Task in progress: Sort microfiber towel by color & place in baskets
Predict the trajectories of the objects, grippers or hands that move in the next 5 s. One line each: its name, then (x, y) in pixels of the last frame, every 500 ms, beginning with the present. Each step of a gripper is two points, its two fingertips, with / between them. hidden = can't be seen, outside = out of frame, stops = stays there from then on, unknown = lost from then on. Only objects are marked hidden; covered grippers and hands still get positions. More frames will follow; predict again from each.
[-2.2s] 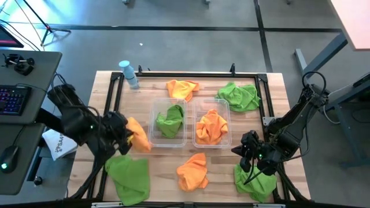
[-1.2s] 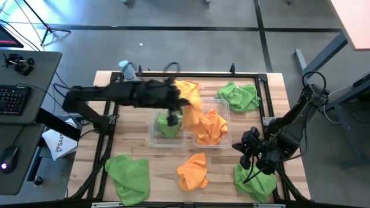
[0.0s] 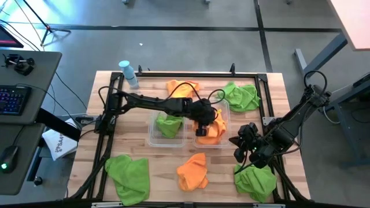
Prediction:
green microfiber towel: (255, 181) (255, 181) (255, 181) (255, 181) (255, 181) (255, 181) (251, 175) (246, 167) (225, 145) (188, 119) (168, 116)
green microfiber towel: (256, 184) (256, 184) (256, 184) (256, 184) (256, 184) (256, 184) (252, 183) (248, 181) (245, 180) stops
robot's left gripper: (213, 121)/(213, 122) (214, 112)/(214, 117) (193, 114)/(193, 119) (164, 118)/(165, 122) (162, 119)/(164, 124) (162, 119)/(164, 124) (162, 120)/(164, 124) (161, 121)/(162, 125) (151, 121)/(152, 125) (141, 113)/(141, 118) (139, 117)/(140, 122)
robot's right gripper: (229, 140)/(229, 140) (229, 140)/(229, 140) (241, 147)/(241, 147) (259, 164)/(259, 164) (258, 179)/(259, 179) (256, 180)/(262, 178) (258, 180)/(258, 180) (252, 162)/(252, 162) (231, 138)/(231, 138) (196, 111)/(196, 111) (165, 106)/(165, 106)

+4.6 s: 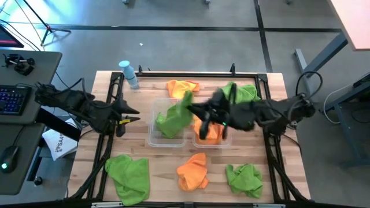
green microfiber towel: (180, 113) (165, 116) (166, 119) (167, 122) stops
robot's left gripper: (140, 113)/(140, 118) (139, 118)/(139, 122) (139, 118)/(139, 122) (139, 118)/(139, 122) (139, 119)/(139, 123) (139, 119)/(139, 123) (139, 117)/(140, 121) (143, 115)/(144, 120) (150, 105)/(152, 109) (161, 90)/(163, 93) (177, 72)/(180, 74)
robot's right gripper: (188, 105)/(188, 105) (165, 107)/(165, 107) (162, 120)/(162, 120) (164, 125)/(164, 125) (164, 125)/(166, 122) (176, 123)/(176, 123) (189, 110)/(189, 110) (210, 103)/(210, 103) (232, 91)/(232, 91) stops

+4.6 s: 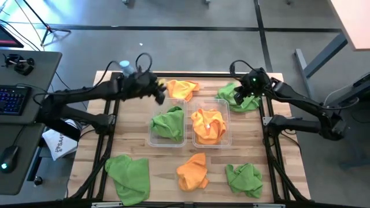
orange microfiber towel: (182, 90) (182, 90) (182, 90) (182, 90) (182, 90) (182, 90) (183, 88) (182, 73) (196, 86) (204, 102) (209, 118)
robot's left gripper: (164, 84)/(166, 87) (179, 72)/(182, 74) (175, 80)/(179, 81) (175, 86)/(179, 87) (173, 83)/(177, 84) (175, 87)/(178, 88) (180, 80)/(180, 80) (178, 61)/(178, 61) (192, 70)/(192, 70) (205, 97)/(205, 97) (214, 110)/(214, 110)

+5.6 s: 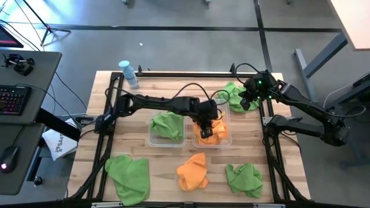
robot's left gripper: (211, 126)/(211, 126) (212, 124)/(212, 126) (211, 114)/(212, 118) (196, 115)/(197, 119) (169, 116)/(170, 120) (160, 114)/(162, 118) stops
robot's right gripper: (238, 95)/(238, 95) (238, 95)/(238, 95) (238, 95)/(238, 95) (242, 92)/(242, 92) (254, 100)/(254, 100) (250, 97)/(250, 97) (245, 93)/(248, 93) (241, 99)/(246, 98) (240, 99)/(241, 99) (239, 97)/(240, 97) (236, 102)/(241, 102)

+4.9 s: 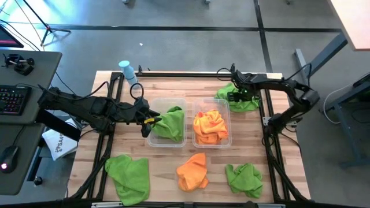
green microfiber towel: (238, 97) (238, 95) (236, 84) (204, 89) (174, 107) (167, 121) (167, 127) stops
robot's left gripper: (160, 115)/(161, 119) (160, 115)/(161, 119) (155, 114)/(156, 118) (151, 116)/(152, 120) (143, 120)/(144, 124) (139, 127)/(140, 131) (138, 130)/(139, 134) (138, 132)/(138, 136) (138, 132)/(139, 136) (140, 134)/(141, 138) (156, 143)/(156, 148)
robot's right gripper: (236, 101)/(242, 101) (239, 97)/(239, 97) (242, 76)/(242, 76) (218, 63)/(218, 63) (178, 96)/(178, 96) (165, 120)/(165, 120) (167, 125)/(167, 125) (170, 120)/(171, 119) (177, 113)/(178, 109) (199, 115)/(199, 114) (226, 119)/(226, 119)

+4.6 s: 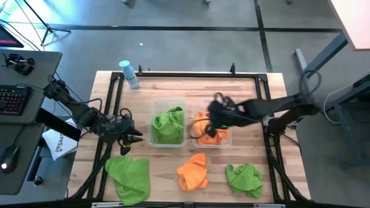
orange microfiber towel: (193, 173) (193, 173) (193, 173) (193, 173) (194, 173) (197, 174) (202, 158) (208, 138) (214, 118) (213, 118) (211, 123)
robot's left gripper: (142, 135)/(143, 139) (161, 145)/(161, 150) (184, 163)/(183, 168) (187, 175)/(185, 179) (191, 176)/(190, 178) (194, 178)/(194, 178) (206, 162)/(206, 162) (216, 116)/(216, 116) (215, 104)/(215, 104) (217, 118)/(217, 118) (210, 125)/(210, 125)
robot's right gripper: (206, 115)/(206, 115) (228, 121)/(228, 121) (238, 131)/(238, 131) (241, 135)/(241, 135) (242, 134)/(242, 134) (242, 135)/(242, 135) (243, 137)/(243, 137) (243, 136)/(243, 136) (242, 132)/(242, 132) stops

